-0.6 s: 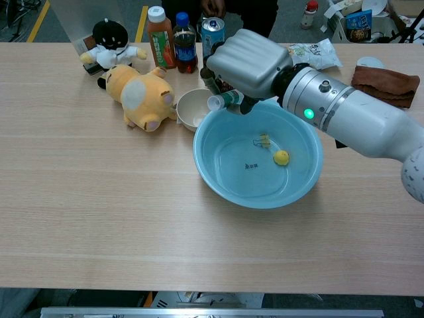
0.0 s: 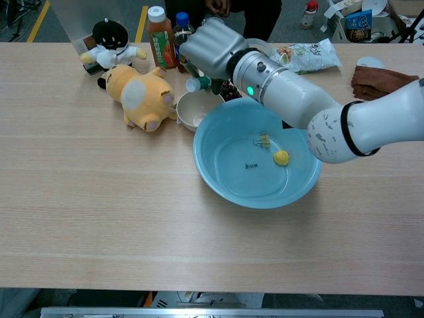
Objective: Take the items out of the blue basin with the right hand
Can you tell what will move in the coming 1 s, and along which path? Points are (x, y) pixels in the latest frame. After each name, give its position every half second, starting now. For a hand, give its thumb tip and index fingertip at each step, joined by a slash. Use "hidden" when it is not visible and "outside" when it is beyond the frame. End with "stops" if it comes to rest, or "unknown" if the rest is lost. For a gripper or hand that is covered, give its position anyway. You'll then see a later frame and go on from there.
green and white glue stick: (203, 83) (192, 104) (199, 114)
five-fingered robot hand: (216, 91)/(197, 76) (211, 93)/(181, 69) (260, 68)/(234, 28)

